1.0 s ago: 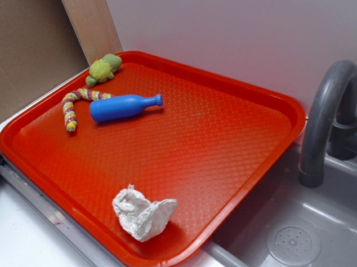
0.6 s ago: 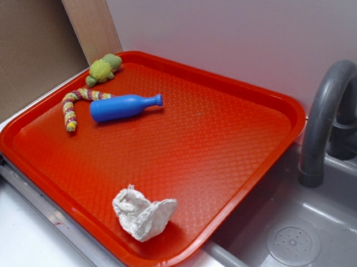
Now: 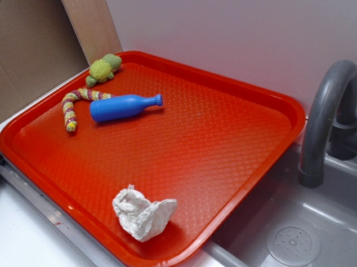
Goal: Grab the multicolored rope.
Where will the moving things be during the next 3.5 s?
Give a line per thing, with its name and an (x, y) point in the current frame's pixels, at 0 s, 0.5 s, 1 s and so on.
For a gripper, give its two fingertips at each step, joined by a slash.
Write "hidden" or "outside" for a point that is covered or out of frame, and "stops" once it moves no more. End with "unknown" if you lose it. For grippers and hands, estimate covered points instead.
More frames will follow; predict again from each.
multicolored twisted rope: (87, 95) (87, 95) (87, 95) (87, 95) (88, 95) (93, 94) (100, 87) (117, 58)
robot's right gripper: outside outside/(40, 32) (15, 90)/(54, 77) (44, 106)/(79, 90) (57, 113)/(93, 103) (64, 114)/(90, 107) (62, 92)/(79, 91) (70, 36)/(81, 36)

